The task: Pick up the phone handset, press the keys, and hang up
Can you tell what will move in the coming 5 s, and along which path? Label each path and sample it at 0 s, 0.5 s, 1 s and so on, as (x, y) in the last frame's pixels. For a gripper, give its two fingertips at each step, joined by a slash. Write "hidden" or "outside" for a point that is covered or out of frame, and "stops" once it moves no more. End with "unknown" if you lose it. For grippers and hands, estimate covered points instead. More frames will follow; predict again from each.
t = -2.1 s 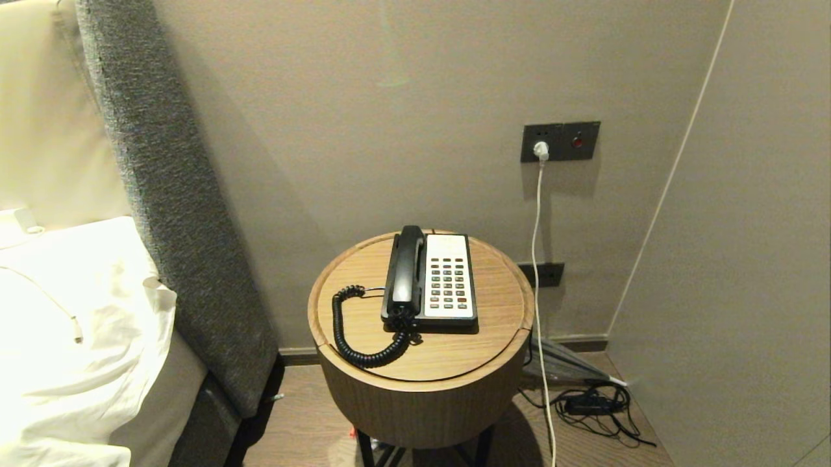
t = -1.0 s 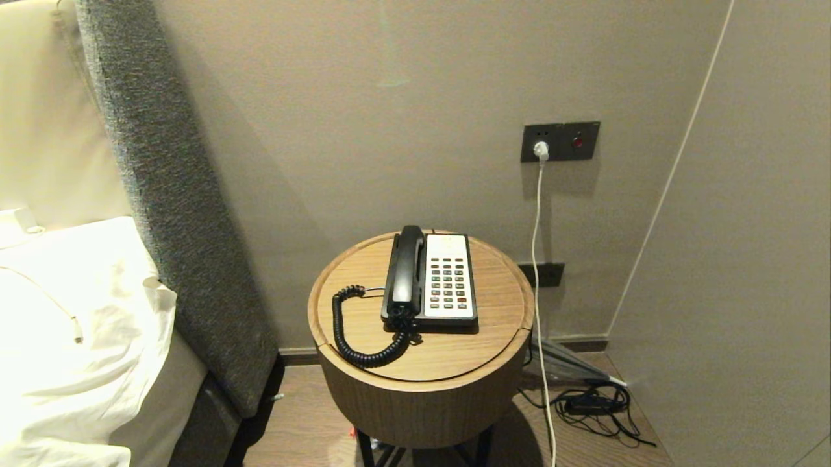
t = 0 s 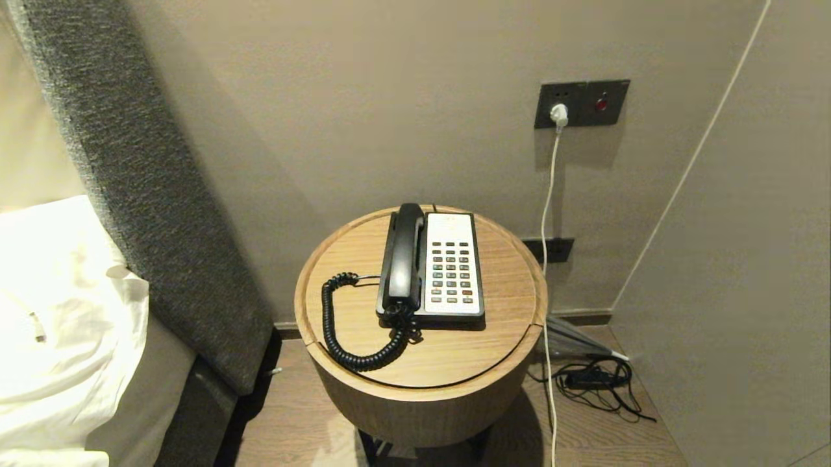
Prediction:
robot's left gripper: outside outside outside outside outside outside (72, 247)/(74, 248) (218, 223)/(220, 224) (291, 207)/(294, 207) (367, 219)/(370, 220) (367, 214)/(409, 229)

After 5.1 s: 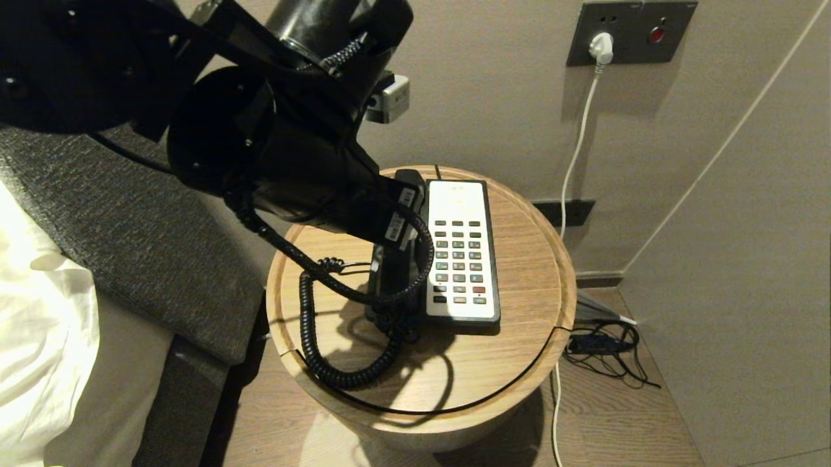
black phone handset: (401, 243) (401, 243) (401, 243) (401, 243) (399, 242) (401, 236) (374, 214) (260, 135) (116, 37) hidden hidden
robot's left gripper: (361, 210)/(413, 227) (357, 214)/(430, 227) (355, 225)/(432, 236) (354, 229)/(430, 240) (384, 231)/(414, 235) (388, 228)/(419, 231) (371, 198)/(405, 198) (334, 157)/(373, 146) (188, 47)/outside outside outside

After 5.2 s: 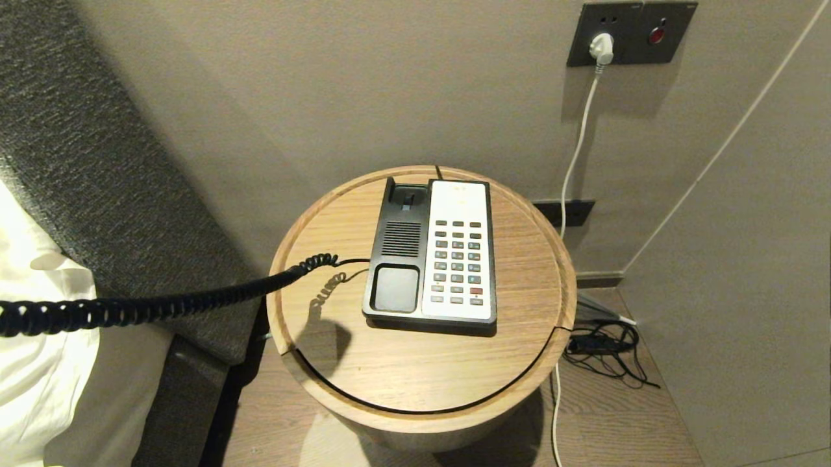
robot's right gripper: outside outside outside outside outside outside (720, 197)/(721, 198) (532, 212)/(533, 213) (473, 221)/(475, 222) (449, 235)/(451, 236) (440, 233)/(441, 234)

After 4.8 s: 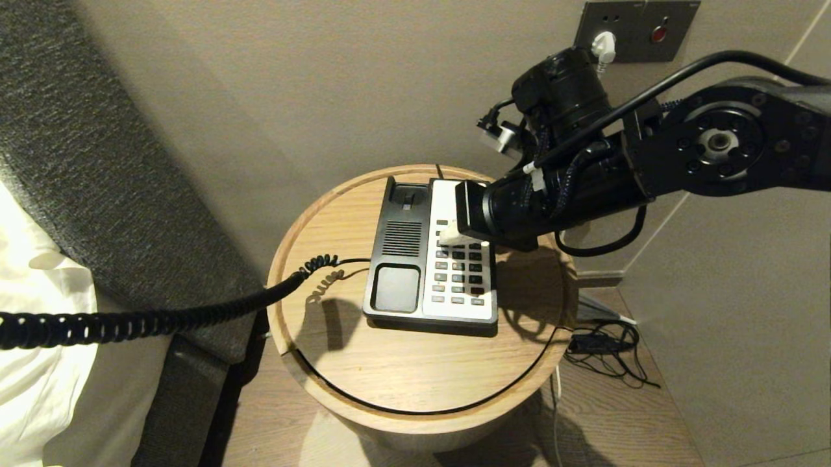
robot's right gripper: (443, 237)/(445, 238) (438, 235)/(439, 236) (445, 243)/(447, 244) (450, 232)/(451, 232) (458, 238)/(460, 238) (462, 241)/(464, 241) (467, 243)/(468, 244) (467, 244)/(468, 245) (468, 240)/(469, 240) (467, 246)/(469, 246) (464, 251)/(466, 251)

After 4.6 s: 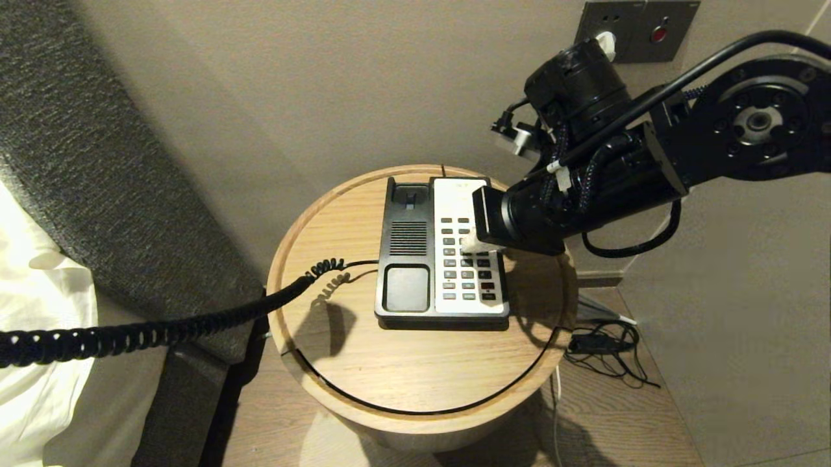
robot's right gripper: (465, 246)/(467, 246) (464, 253)/(466, 253) (463, 253)/(464, 253) (465, 243)/(466, 243) (468, 257)/(469, 257) (465, 261)/(466, 261) (465, 262)/(467, 262) (467, 250)/(469, 250) (472, 265)/(474, 265) (469, 269)/(470, 269) (467, 271)/(469, 271)

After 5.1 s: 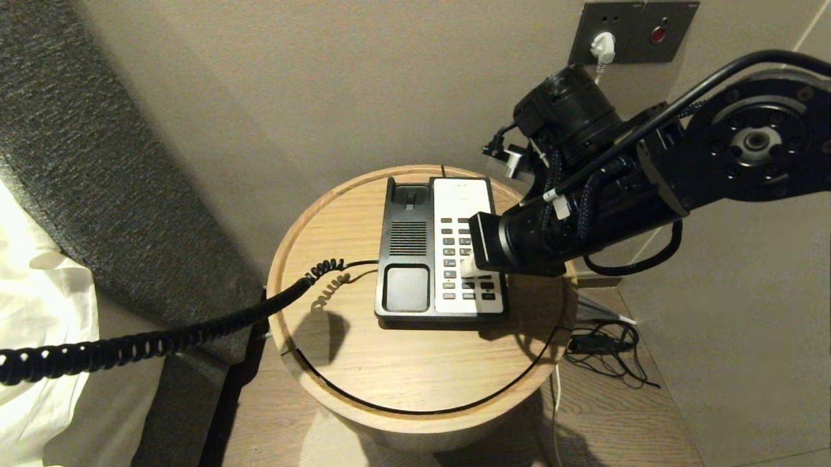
black phone handset: hidden hidden (10, 5) (12, 5) (13, 4) (13, 2) (13, 4) (17, 8) (41, 31) (107, 83) (189, 127)
robot's left gripper: outside outside outside outside outside outside outside outside (0, 54)/outside (127, 99)/(133, 45) (215, 149)/(247, 133)
robot's right gripper: (468, 271)/(469, 271) (470, 260)/(471, 260) (485, 267)/(486, 267) (498, 279)/(500, 279) (490, 289)/(492, 289) (486, 294)/(488, 294) (486, 296)/(487, 296) (491, 281)/(493, 281) (522, 254)/(524, 255) (684, 163)/(685, 165) outside

